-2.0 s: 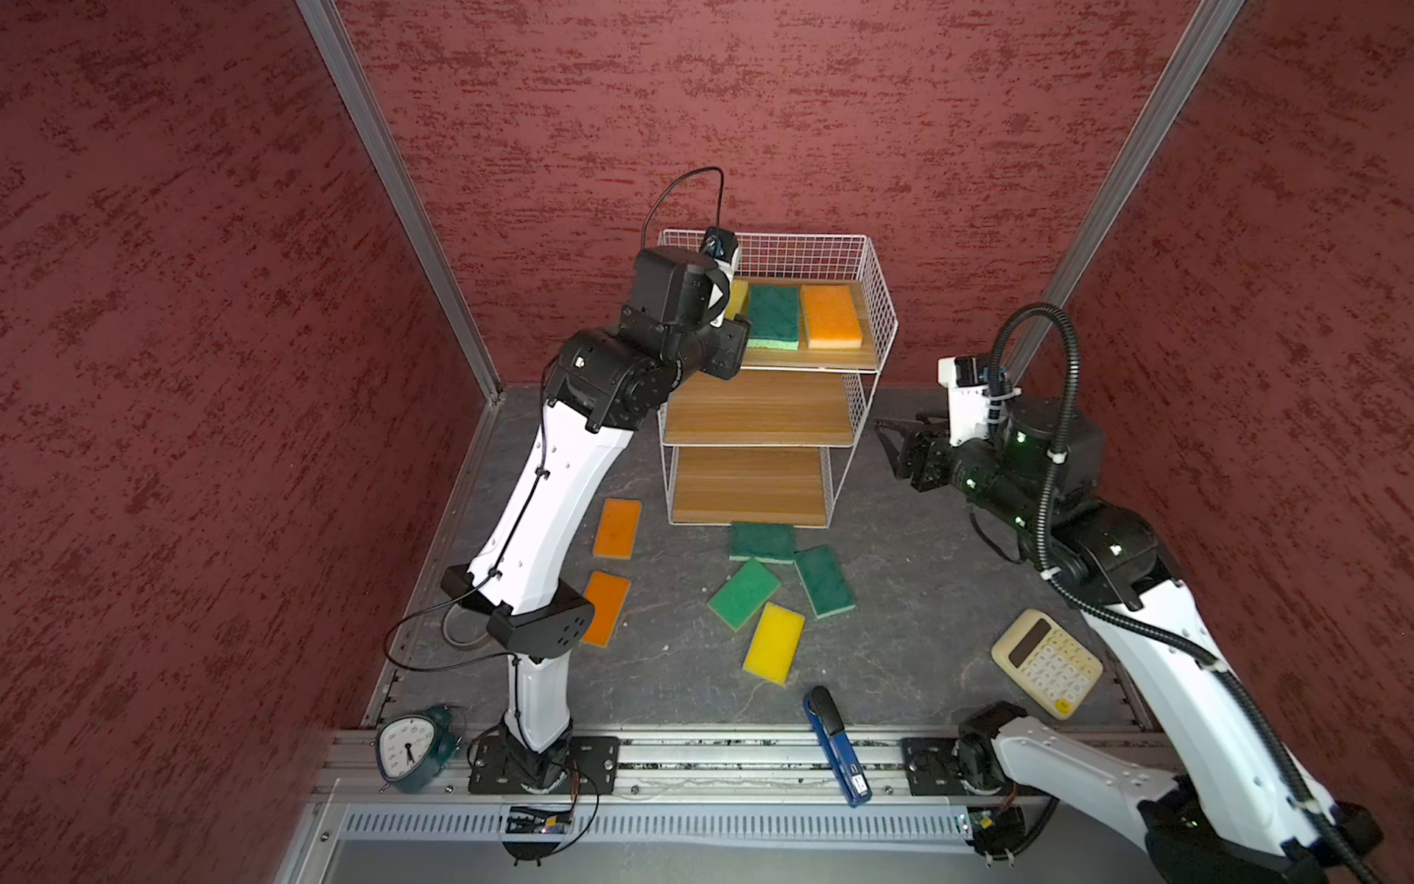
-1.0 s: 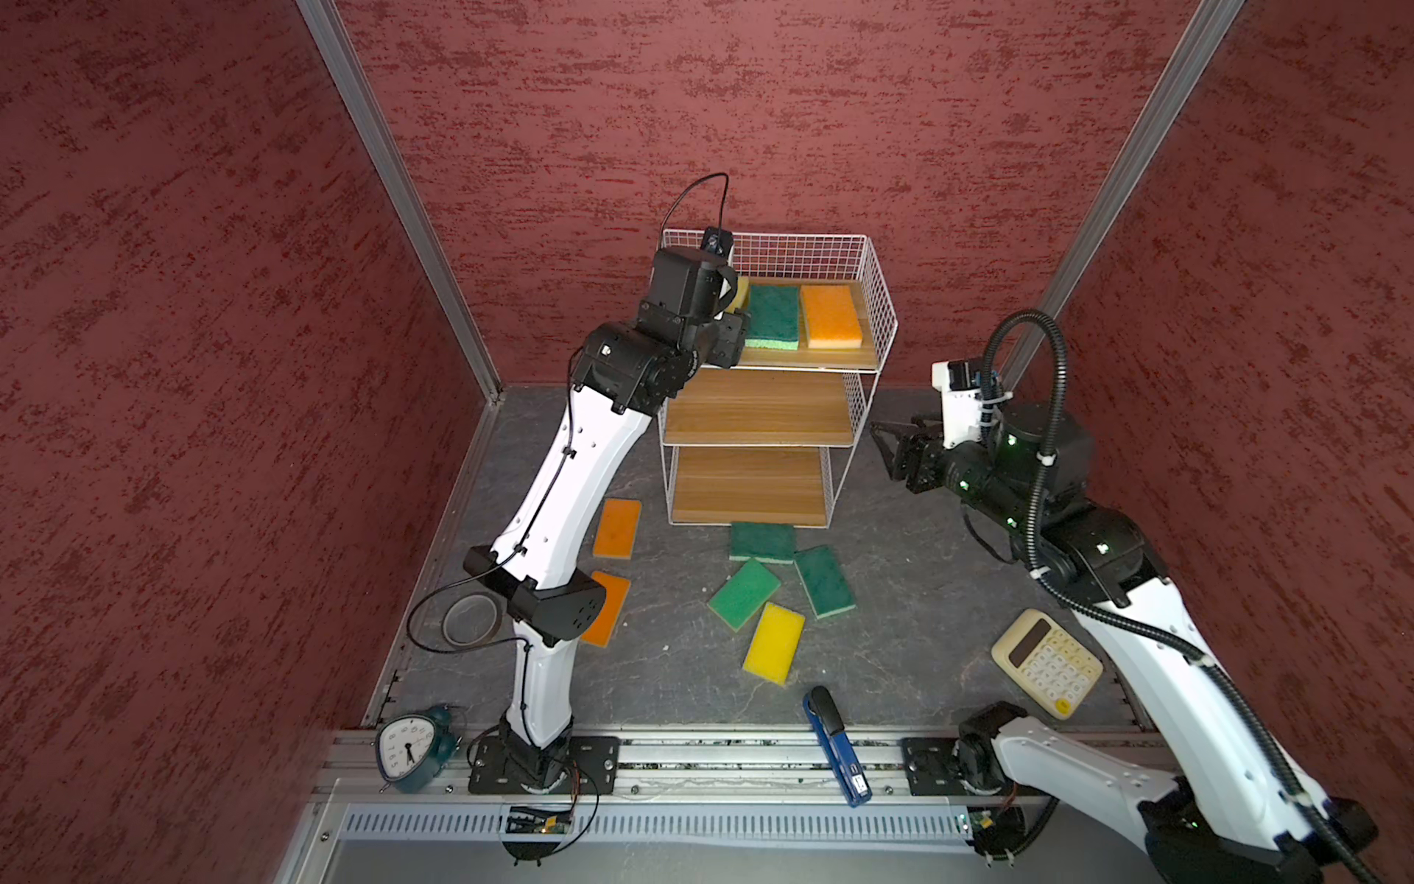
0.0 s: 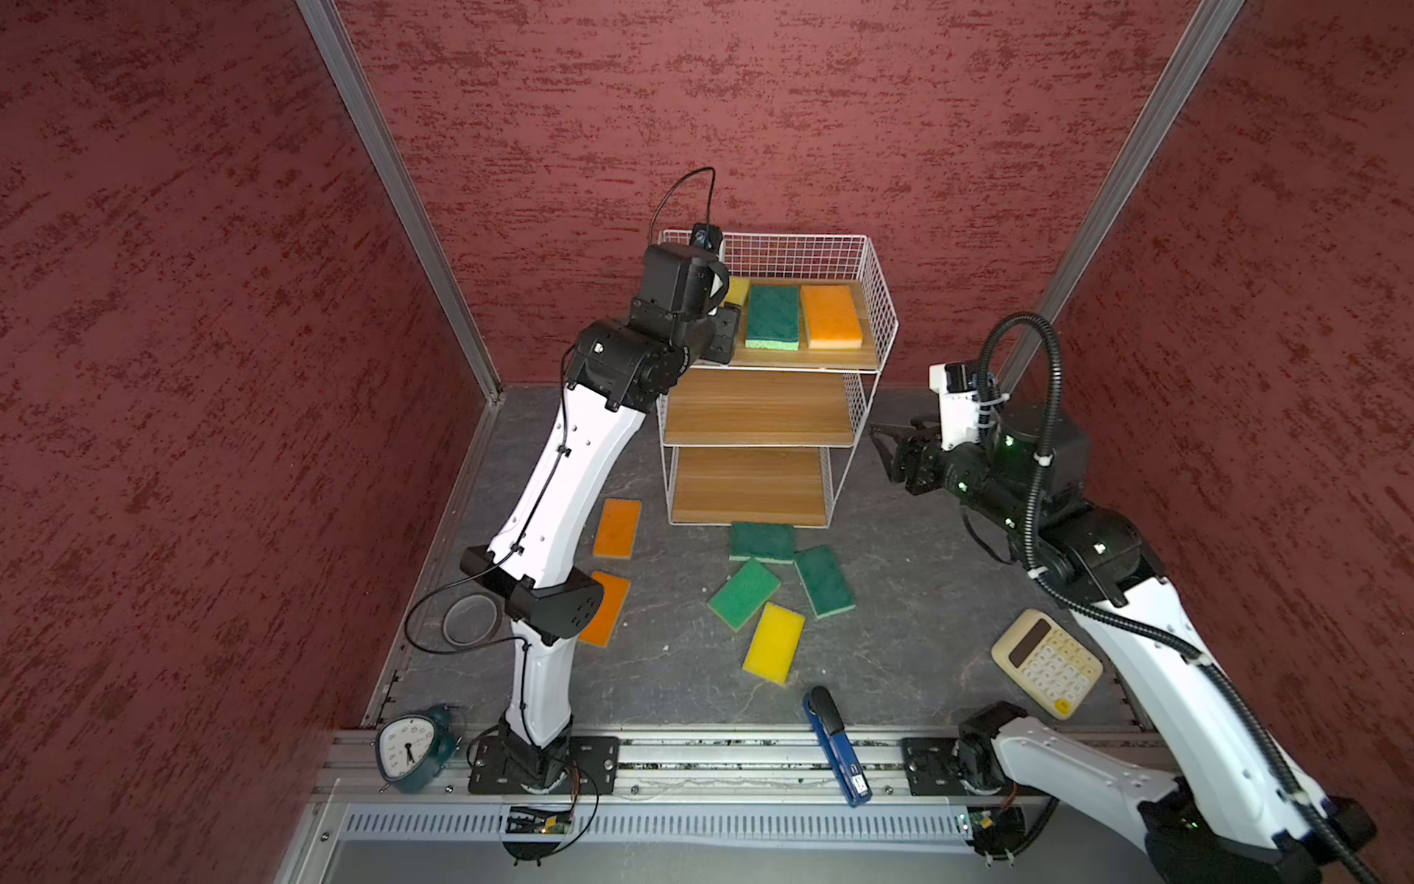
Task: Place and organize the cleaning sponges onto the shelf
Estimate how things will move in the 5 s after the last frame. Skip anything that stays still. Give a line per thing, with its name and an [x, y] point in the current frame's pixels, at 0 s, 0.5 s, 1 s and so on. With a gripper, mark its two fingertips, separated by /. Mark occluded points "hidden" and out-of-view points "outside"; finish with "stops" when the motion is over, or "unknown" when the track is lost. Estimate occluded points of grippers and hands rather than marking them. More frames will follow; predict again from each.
yellow sponge: [722, 309] [722, 306] [721, 302] [722, 305] [722, 302] [720, 298] hidden hidden hidden [694, 307] [694, 307]
robot's left gripper: [696, 308]/[732, 317] [697, 315]/[731, 322] [696, 313]/[731, 318] [698, 311]/[737, 316] [699, 313]/[739, 320] [695, 315]/[730, 326] [710, 312]/[724, 316] [729, 307]/[731, 307] [717, 303]/[719, 304] [709, 312]/[712, 313] [713, 316]/[729, 323]
robot's right gripper: [872, 427]/[912, 418] [877, 428]/[917, 419] [883, 429]/[923, 419] [884, 430]/[924, 420] [884, 430]/[924, 420] [884, 430]/[925, 419] [892, 432]/[934, 421] [899, 434]/[942, 423] stops

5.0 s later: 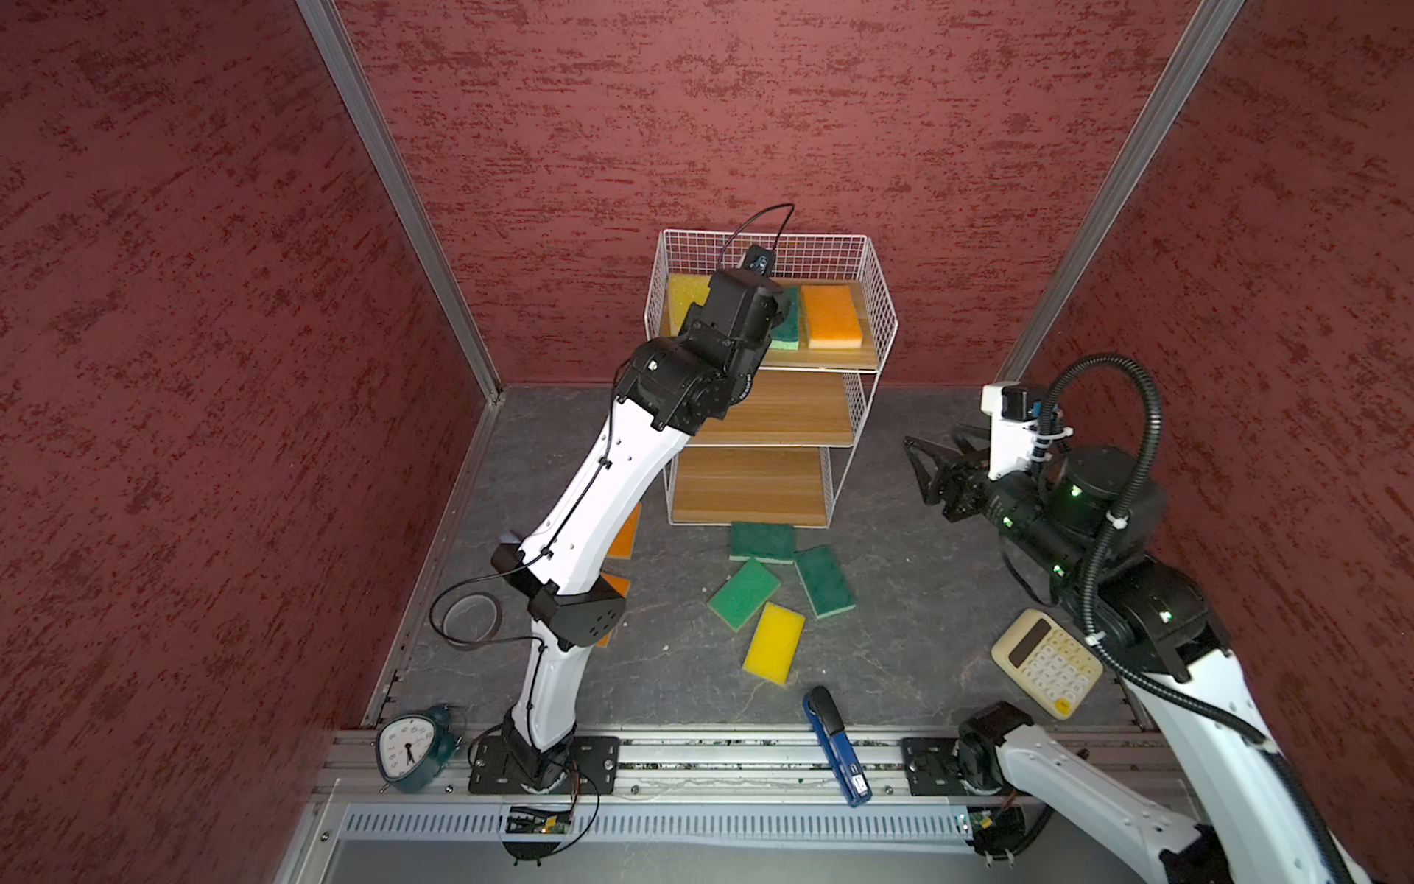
robot's left gripper: [713, 316]/[729, 323] [715, 304]/[735, 312] [716, 302]/[736, 310] [709, 304]/[735, 314] [700, 308]/[725, 317] [704, 311]/[730, 321] [719, 303]/[749, 314] [716, 303]/[747, 315] [752, 309]/[782, 322] [756, 322]/[786, 338] [769, 325]/[799, 347]

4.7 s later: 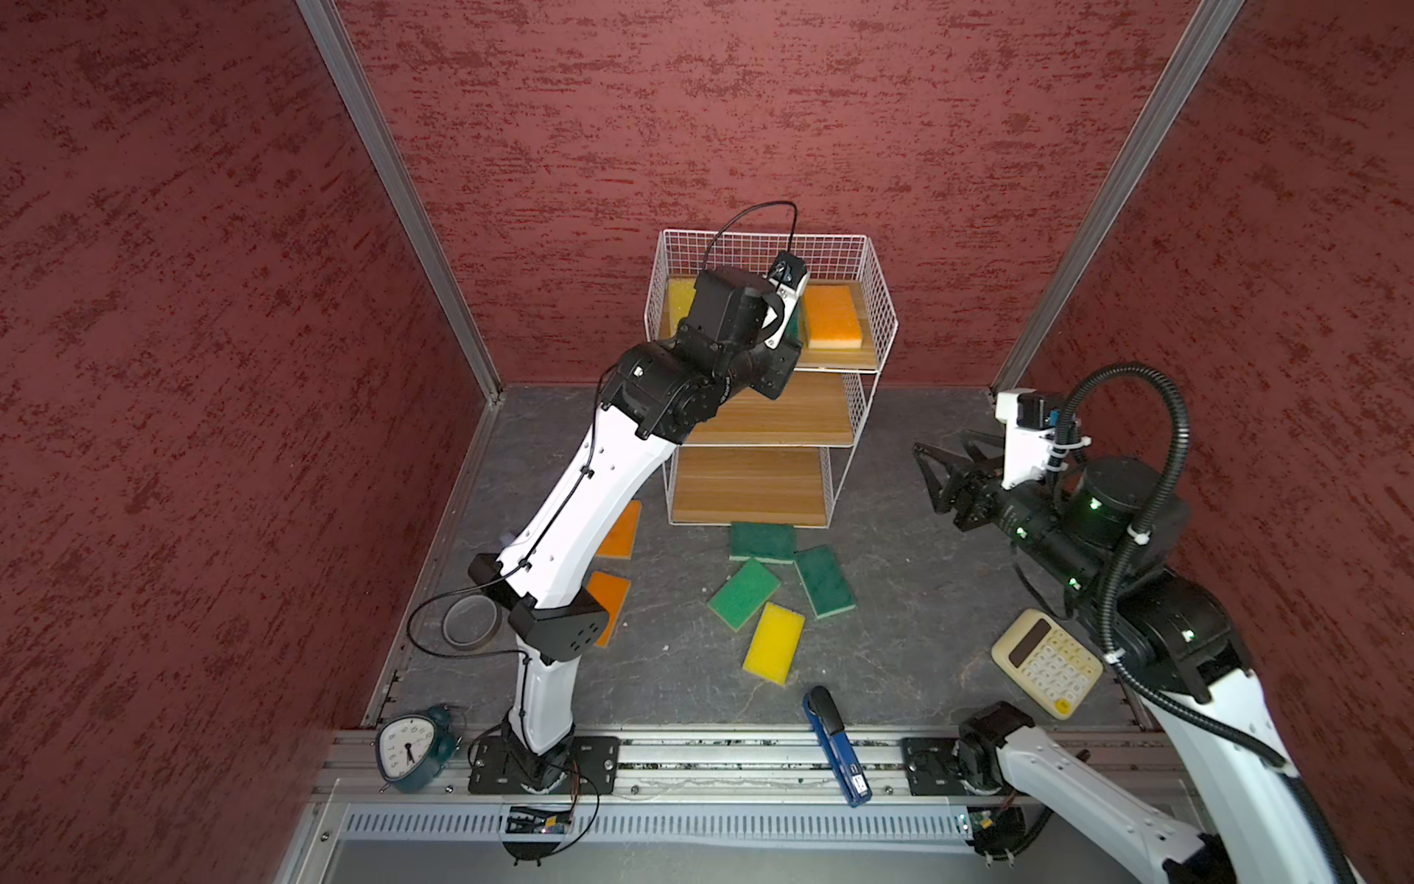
robot's left gripper: [765, 327]/[794, 344] [774, 326]/[802, 350] [773, 323]/[796, 348] [774, 325]/[786, 339] [775, 325]/[780, 330] [774, 324]/[777, 328] [769, 329]/[770, 329] [757, 328]/[765, 336] [712, 307]/[732, 322] [635, 367]/[660, 376] [580, 395]/[607, 396]
robot's right gripper: [917, 445]/[961, 434] [919, 446]/[963, 435] [919, 446]/[964, 435] [919, 446]/[964, 435] [919, 446]/[964, 435] [919, 448]/[965, 436] [920, 448]/[965, 437] [911, 447]/[955, 436] [909, 430]/[948, 422] [868, 381]/[890, 378] [825, 329]/[841, 329]

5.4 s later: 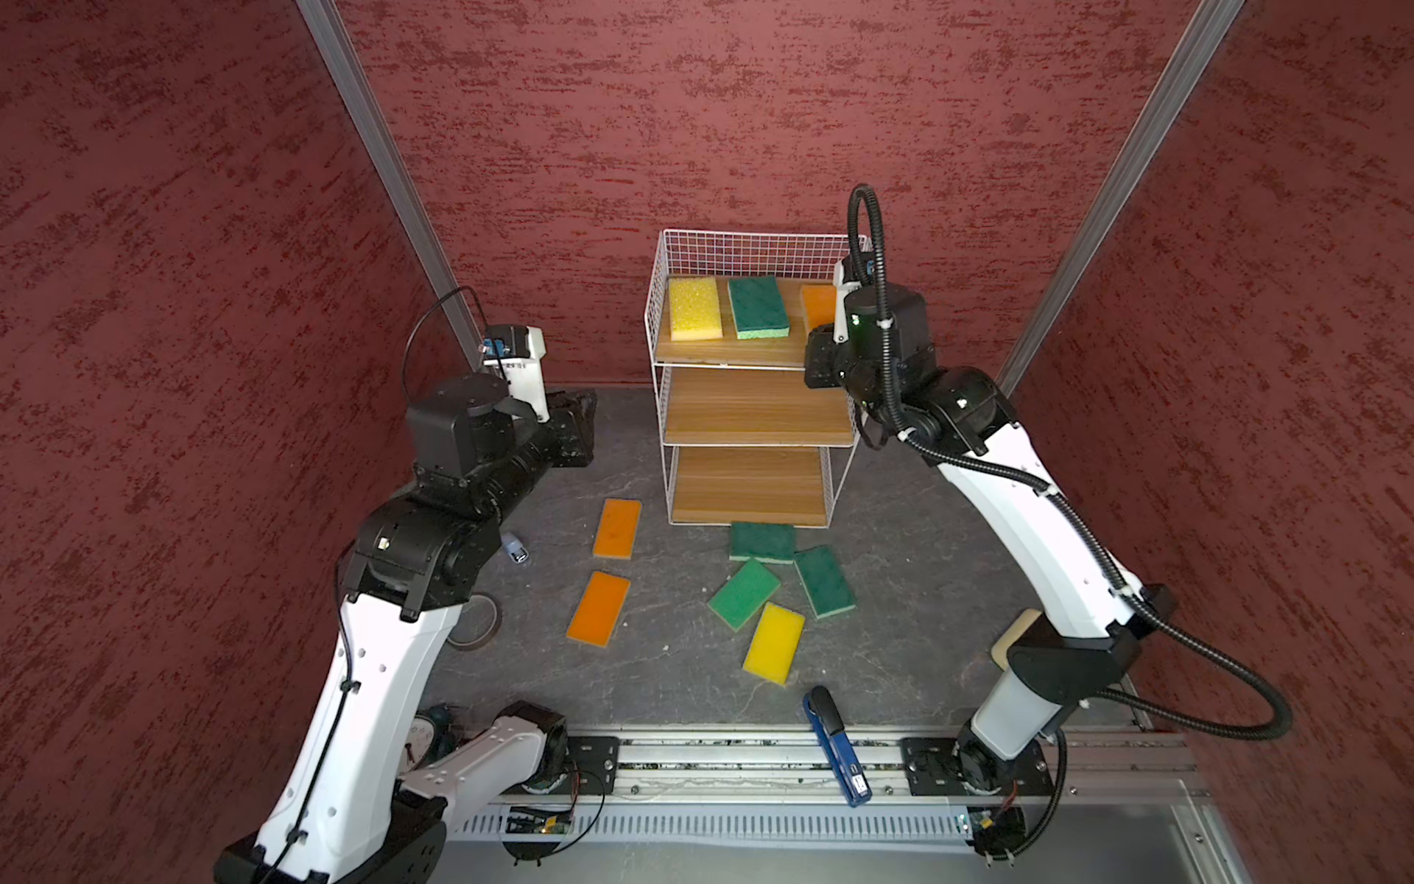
robot's left gripper: [567, 394]/[593, 393] [553, 399]/[579, 396] [544, 399]/[570, 395] [539, 400]/[566, 396] [546, 405]/[572, 401] [554, 407]/[582, 402] [536, 436]/[571, 428] [544, 532]/[587, 519] [580, 592]/[627, 582] [666, 604]/[713, 622] [693, 599]/[740, 628]
robot's right gripper: [820, 331]/[835, 330] [829, 337]/[843, 337] [827, 336]/[842, 336] [817, 341]/[831, 340] [815, 336]/[829, 336] [806, 336]/[823, 335] [811, 352]/[844, 347] [882, 447]/[932, 444] [880, 533]/[926, 538] [860, 562]/[902, 570] [859, 562]/[899, 570]

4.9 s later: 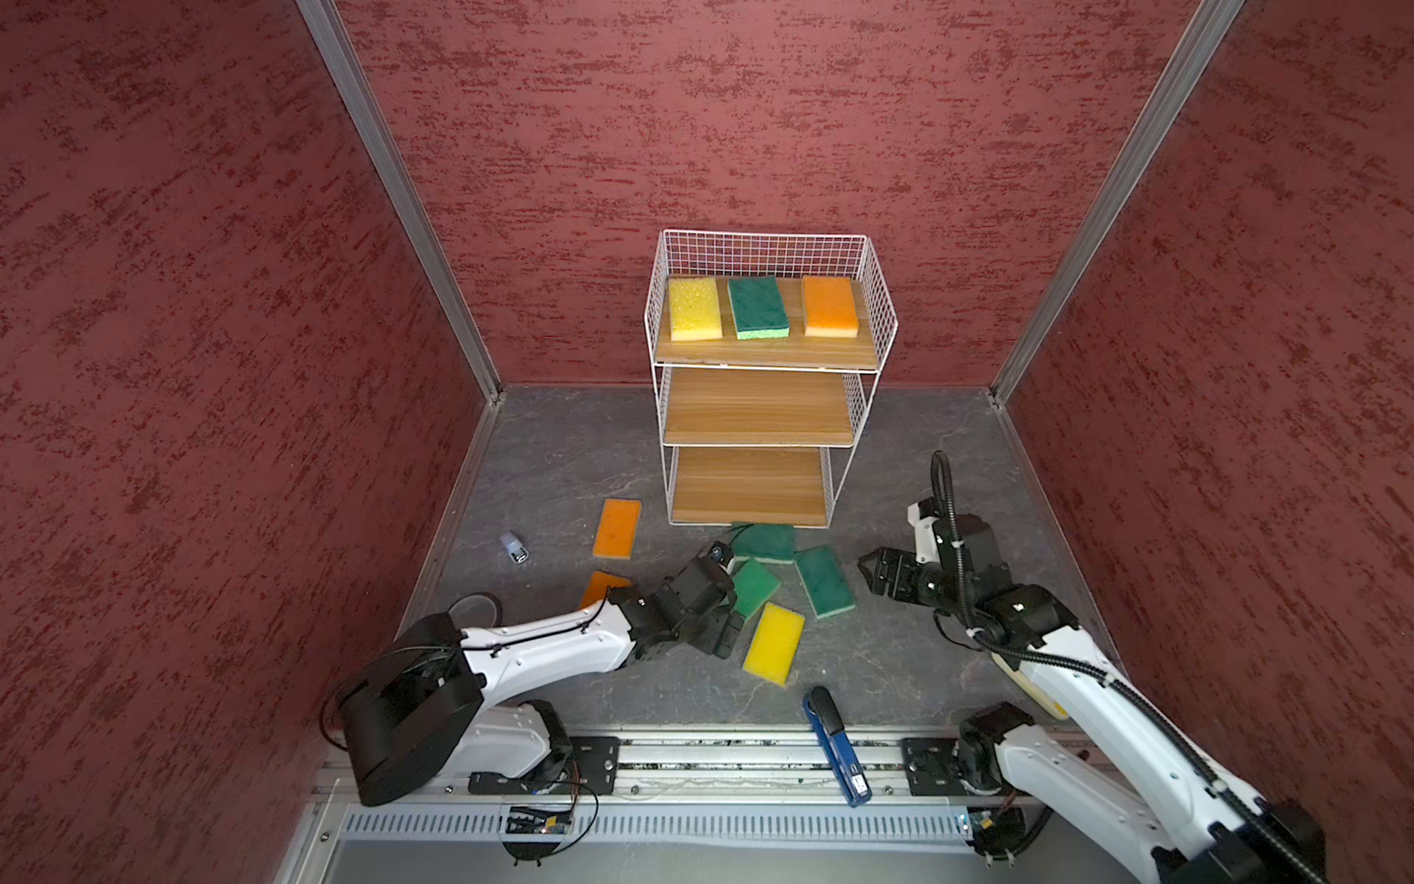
bright green sponge: [745, 592] [745, 592] [746, 589] [739, 571] [731, 533] [722, 482] [715, 423] [710, 400] [703, 397] stops
robot's left gripper: [692, 598]/[737, 626] [701, 599]/[743, 634] [711, 597]/[744, 626] [707, 598]/[733, 614] [697, 565]/[725, 577] [693, 513]/[725, 518] [690, 458]/[723, 457] [690, 431]/[722, 428] [685, 425]/[717, 421] stops

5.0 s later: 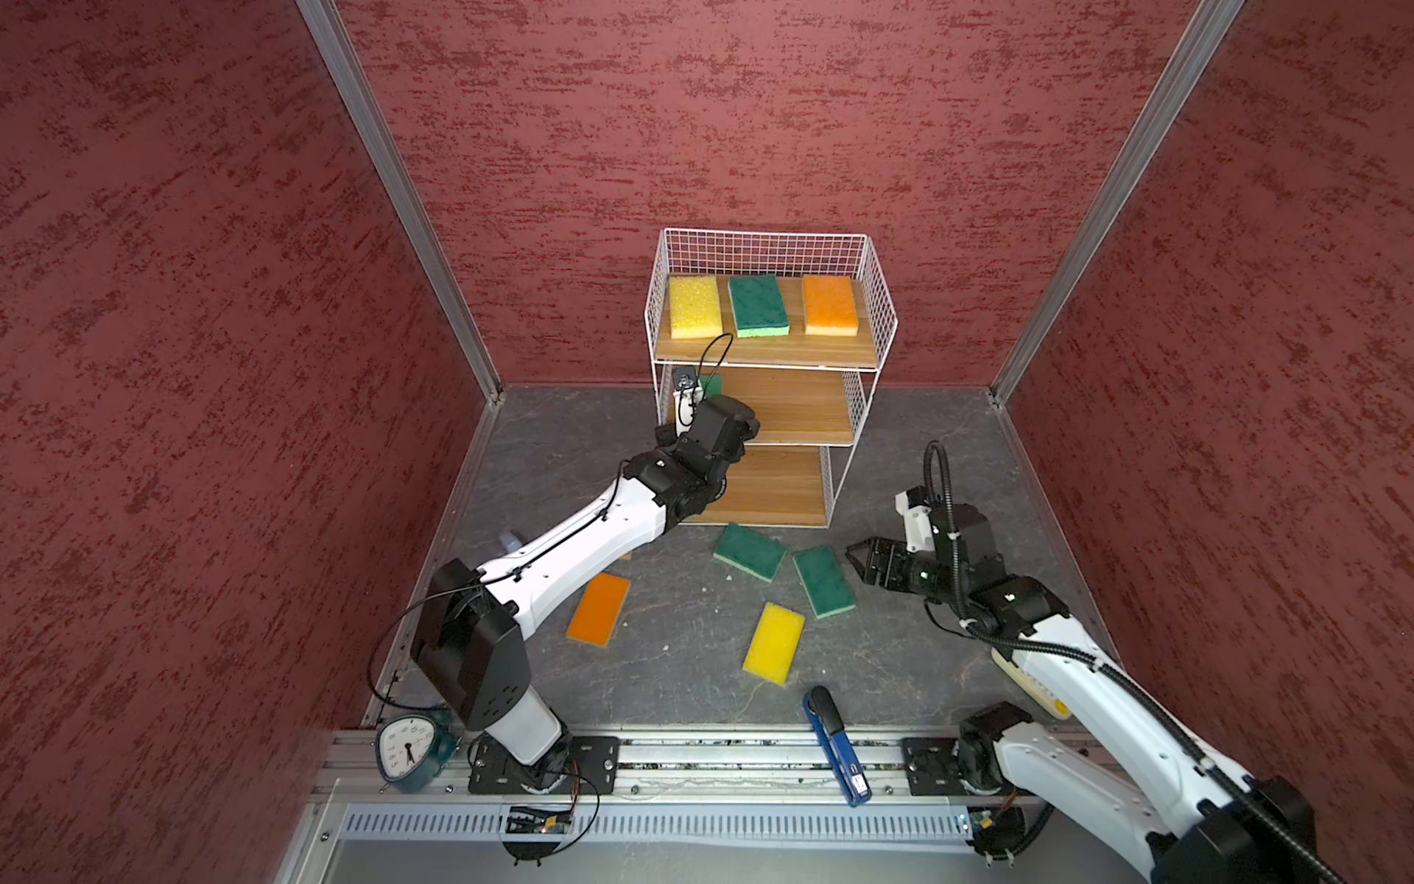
robot's left gripper: [677, 425]/[721, 417] [664, 427]/[713, 415] [682, 447]/[693, 445] [692, 439]/[692, 439] [698, 440]/[698, 440] [699, 436]/[699, 436] [703, 429]/[703, 429] stops

